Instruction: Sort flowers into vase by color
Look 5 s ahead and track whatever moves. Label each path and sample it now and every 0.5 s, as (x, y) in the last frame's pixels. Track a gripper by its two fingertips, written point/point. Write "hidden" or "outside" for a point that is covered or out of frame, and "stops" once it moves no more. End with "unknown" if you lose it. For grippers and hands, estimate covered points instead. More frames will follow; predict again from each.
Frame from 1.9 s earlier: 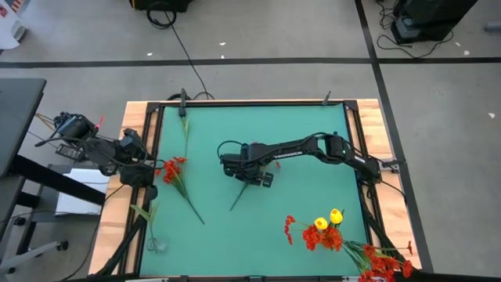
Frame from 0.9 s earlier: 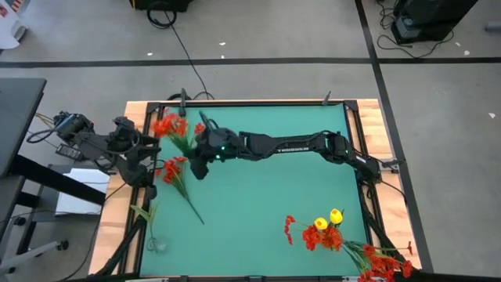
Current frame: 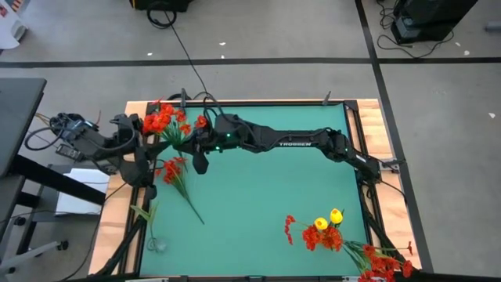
red flower bunch: (171, 128) (165, 133) (135, 144) (66, 182) (97, 211) (122, 232) (130, 237) (134, 240) (142, 247) (151, 254) (154, 257)
robot's left gripper: (169, 127)/(173, 143) (177, 136)/(179, 143) (153, 148)/(153, 148) (87, 198)/(85, 199) (118, 229)/(117, 229) (135, 240)/(134, 240) (138, 242)/(137, 242) (140, 241)/(134, 243) (142, 242)/(124, 247) (127, 240)/(109, 244) (135, 204)/(118, 213)
robot's right gripper: (174, 147)/(174, 145) (174, 148)/(174, 146) (186, 142)/(191, 138) (191, 147)/(197, 144) (192, 154)/(198, 150) (192, 162)/(198, 159) (191, 167)/(197, 163) (191, 169)/(197, 166) (190, 172)/(196, 169) (193, 174)/(198, 171) (193, 177)/(199, 173)

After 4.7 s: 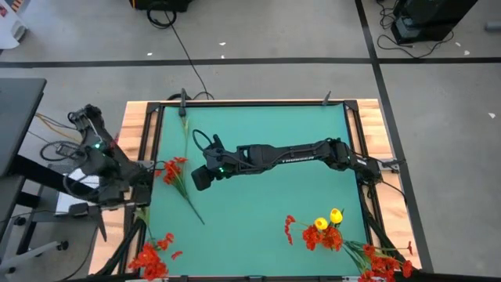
black tulip: (185, 130) (185, 130) (185, 130) (185, 130) (185, 130) (185, 130) (185, 130) (185, 130) (186, 130) (188, 122) (175, 113)
black tulip: (144, 212) (144, 212) (144, 212) (144, 212) (160, 215) stops
robot's left gripper: (123, 237)/(104, 241) (150, 166)/(142, 177) (155, 142)/(158, 149) (169, 158)/(174, 162) (192, 165)/(199, 168) (176, 145)/(185, 147) (179, 133)/(188, 134) (182, 133)/(191, 135) (187, 135)/(188, 135) (190, 129)/(191, 129) (183, 114)/(183, 114)
robot's right gripper: (196, 175)/(202, 172) (194, 181)/(199, 176) (203, 175)/(208, 171) (229, 145)/(233, 138) (245, 131)/(247, 124) (244, 142)/(246, 134) (244, 137)/(247, 129) (244, 128)/(248, 121) (245, 124)/(248, 118) (244, 127)/(248, 120) (245, 145)/(248, 137)

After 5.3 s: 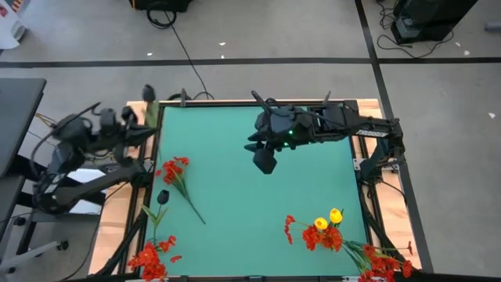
black tulip: (150, 115) (142, 141) (135, 167) (110, 170) (109, 172) (119, 176) (124, 181) (127, 195) (132, 213) (133, 219) (135, 223)
robot's left gripper: (157, 129)/(157, 129) (132, 167)/(132, 168) (134, 185)/(134, 185) (111, 193)/(111, 193) (117, 172)/(117, 172) (114, 202)/(113, 202) (124, 192)/(124, 192) (126, 206)/(125, 206) (133, 227)/(133, 227) (135, 234)/(135, 234) (136, 237)/(136, 237)
robot's right gripper: (245, 149)/(248, 141) (245, 138)/(252, 133) (246, 131)/(253, 129) (245, 128)/(252, 127) (246, 123)/(253, 122) (246, 128)/(253, 127) (247, 124)/(254, 123) (246, 126)/(253, 125) (246, 126)/(254, 125) (246, 130)/(253, 129) (246, 134)/(253, 132)

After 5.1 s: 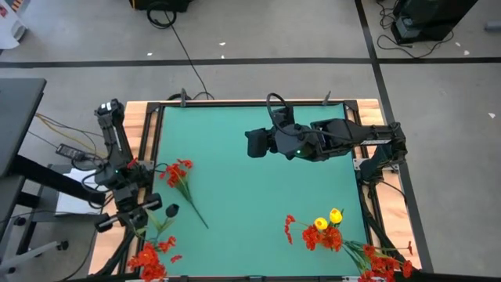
black tulip: (135, 224) (135, 223) (135, 222) (135, 222) (136, 217) (137, 214) stops
robot's left gripper: (137, 237)/(137, 237) (141, 238)/(133, 241) (144, 238)/(128, 245) (141, 227)/(126, 235) (135, 228)/(122, 235) (136, 204)/(129, 213) (116, 204)/(116, 211) (128, 189)/(130, 191) (150, 174)/(151, 174) (177, 176)/(177, 176) (200, 164)/(201, 164)
robot's right gripper: (246, 134)/(253, 132) (245, 135)/(252, 134) (245, 137)/(251, 136) (238, 150)/(244, 149) (237, 151)/(244, 149) (239, 152)/(246, 150) (246, 160)/(252, 156) (259, 159)/(263, 153) (265, 156)/(269, 148) stops

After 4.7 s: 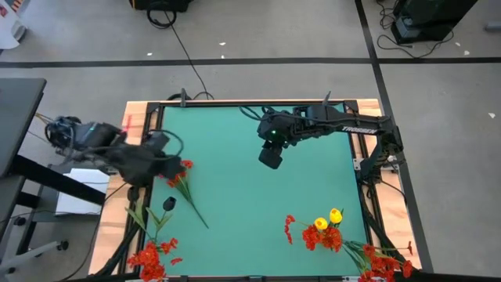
red flower bunch: (182, 184) (182, 184) (182, 184) (184, 183) (193, 177) (218, 153) (174, 132) (112, 142) (83, 184) (84, 208) (102, 225)
robot's left gripper: (185, 169)/(186, 169) (187, 164)/(191, 165) (178, 186)/(191, 184) (179, 192)/(191, 190) (194, 187)/(194, 187) (216, 159)/(216, 159) (179, 139)/(179, 141) (124, 146)/(124, 147) (119, 192)/(118, 192) (107, 215)/(107, 215) (120, 234)/(119, 235)
robot's right gripper: (263, 148)/(267, 141) (271, 154)/(275, 147) (271, 156)/(274, 149) (271, 156)/(275, 149) (271, 159)/(274, 152) (268, 165)/(272, 159) (263, 170)/(269, 165) (252, 167)/(259, 166) (251, 172)/(258, 171) (251, 173)/(259, 173) (255, 175)/(262, 174)

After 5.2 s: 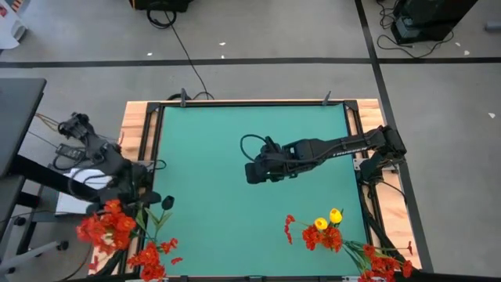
red flower bunch: (110, 230) (115, 242) (117, 248) (119, 253) (124, 262) (128, 271) (146, 275) (163, 277) stops
robot's left gripper: (126, 237)/(125, 237) (127, 246)/(126, 246) (130, 250)/(129, 250) (134, 252)/(133, 252) (139, 251)/(130, 253) (136, 245)/(119, 249) (141, 229)/(127, 234) (137, 194)/(129, 200) (144, 191)/(139, 197) (139, 190)/(138, 193) (136, 194)/(136, 194)
robot's right gripper: (256, 177)/(264, 176) (257, 175)/(264, 175) (256, 176)/(264, 175) (256, 176)/(263, 176) (255, 177)/(262, 177) (255, 179)/(263, 178) (255, 178)/(262, 178) (255, 176)/(262, 175) (251, 177)/(257, 173) (224, 185)/(225, 176) (203, 217)/(202, 207)

